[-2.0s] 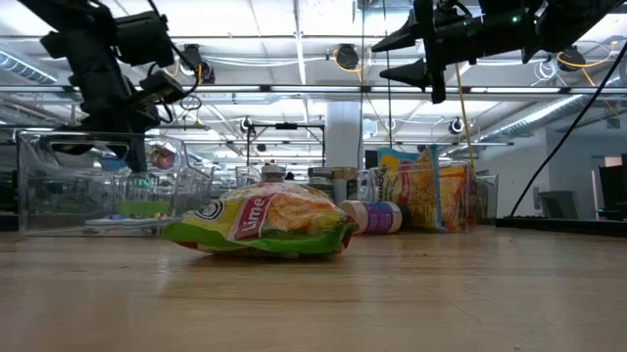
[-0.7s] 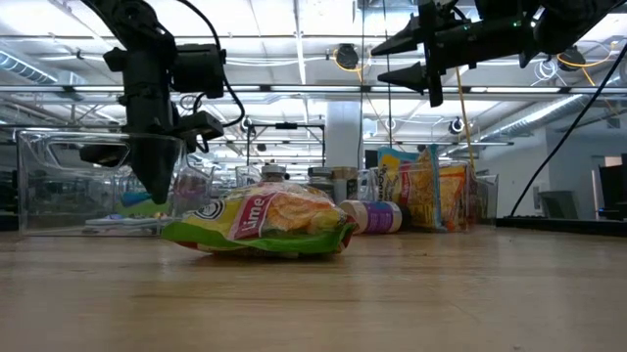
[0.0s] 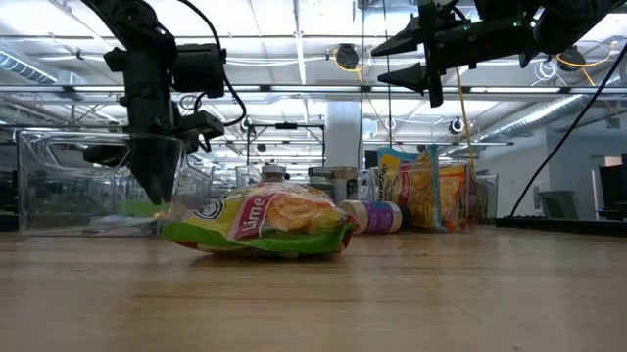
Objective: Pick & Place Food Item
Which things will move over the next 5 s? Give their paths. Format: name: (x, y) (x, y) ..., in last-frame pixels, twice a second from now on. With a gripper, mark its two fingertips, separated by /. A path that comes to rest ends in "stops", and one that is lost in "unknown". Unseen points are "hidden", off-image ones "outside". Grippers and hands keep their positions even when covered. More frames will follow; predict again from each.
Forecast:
yellow-green lime ramen packet: (265, 221) (265, 221) (265, 221) (265, 221) (265, 221) (265, 221) (265, 221) (265, 221) (276, 215) (326, 143) (312, 90)
robot's left gripper: (160, 204)/(169, 202) (168, 171)/(180, 166) (204, 75)/(210, 65) outside outside outside outside outside outside outside outside
robot's right gripper: (372, 55)/(378, 78) (372, 55)/(378, 78) (371, 51)/(377, 75) (369, 28)/(371, 56) (350, 13)/(352, 45) (337, 108)/(347, 147) (323, 177)/(338, 212) (324, 197)/(336, 223) (319, 186)/(319, 186) (329, 86)/(329, 86) (338, 51)/(338, 51)

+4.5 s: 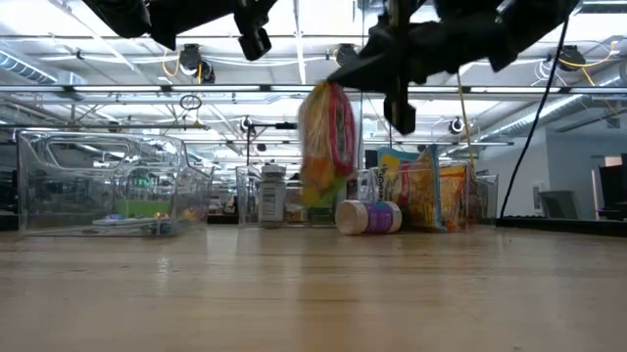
yellow-green lime ramen packet: (326, 143) (312, 90) (298, 38) (300, 35) (303, 31) (305, 31) (307, 36) (304, 40) (300, 43) (296, 50) (284, 57)
robot's left gripper: outside outside (298, 17)/outside (299, 38)/(294, 9) (294, 25)/outside (289, 13)/outside (287, 10)/(287, 9) (291, 3)/(291, 3) stops
robot's right gripper: (329, 86)/(329, 86) (338, 51)/(338, 51) outside outside outside outside outside outside outside outside outside

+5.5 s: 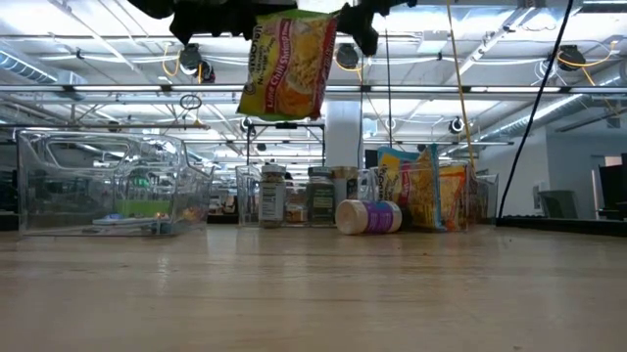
yellow-green lime ramen packet: (288, 66) (290, 66) (311, 61) (332, 56) (352, 53) (370, 57) (387, 61) (377, 44) (367, 27) (362, 22) (354, 22)
robot's left gripper: (294, 7)/(294, 7) (296, 8)/(296, 8) (301, 1)/(301, 0) outside outside outside (310, 8)/outside (318, 8)/outside (326, 7)/outside outside outside
robot's right gripper: outside/(311, 22) (305, 16)/(307, 30) (304, 17)/(304, 17) (310, 15)/(310, 15) (368, 10)/(368, 10) (387, 16)/(387, 16) (390, 16)/(390, 16) outside outside outside outside

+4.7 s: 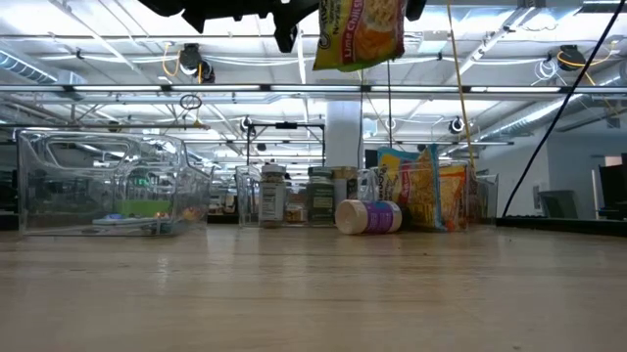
yellow-green lime ramen packet: (361, 21) (349, 23) (338, 26) (338, 31) (339, 41) (336, 50) (338, 49) (344, 47) (351, 45) (367, 48) (424, 75)
robot's left gripper: outside outside outside outside outside (331, 6)/(331, 6) (332, 5)/(332, 5) outside outside outside outside
robot's right gripper: outside outside outside outside outside outside (342, 2)/(341, 17) (347, 3)/(345, 17) (349, 11)/(349, 11) (366, 18)/(366, 18) (423, 51)/(423, 51)

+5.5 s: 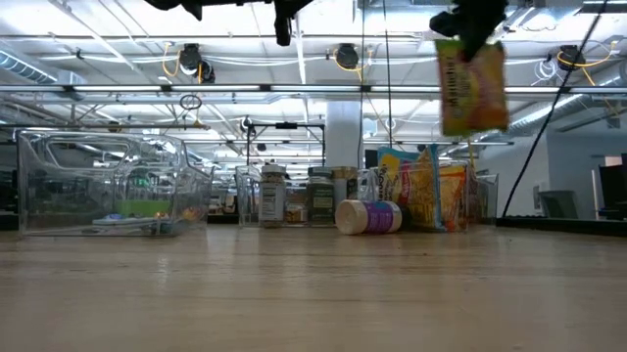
yellow-green lime ramen packet: (472, 87) (500, 127) (476, 130) (462, 130) (457, 145) (468, 189) stops
robot's right gripper: (465, 61)/(465, 61) (495, 100)/(495, 100) (460, 106)/(460, 106) (458, 106)/(458, 106) (450, 123)/(450, 123) (483, 160)/(483, 160) (469, 158)/(469, 158) (475, 155)/(461, 152) (425, 69)/(422, 67) outside outside

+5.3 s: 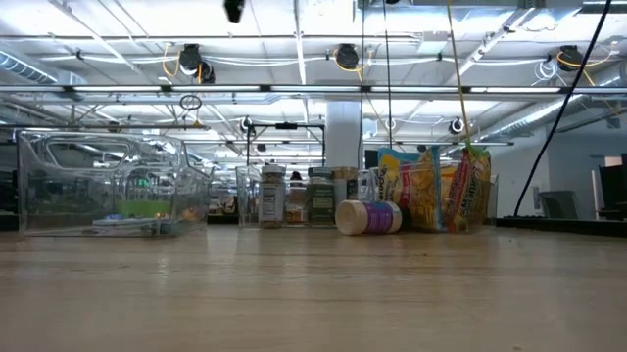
purple-label spice jar: (373, 217) (373, 217) (373, 217) (373, 217) (373, 217) (375, 217) (373, 217) (363, 216) (352, 158) (357, 101) (353, 97)
robot's left gripper: outside (251, 5)/outside (280, 34)/(280, 15) (286, 37)/(287, 19) (285, 30)/(284, 9) (285, 29)/(284, 8) (285, 28)/(284, 7) (285, 29)/(284, 7) (284, 30)/(283, 9) (303, 40)/(303, 23) (314, 61)/(319, 43)
robot's right gripper: outside (344, 23)/(341, 37) (353, 65)/(347, 83) (366, 143)/(350, 148) (379, 189)/(358, 186) (395, 213)/(376, 206) (404, 228)/(385, 219) (388, 225)/(374, 219) (370, 169)/(359, 165) (370, 110)/(365, 111) (368, 107)/(365, 110)

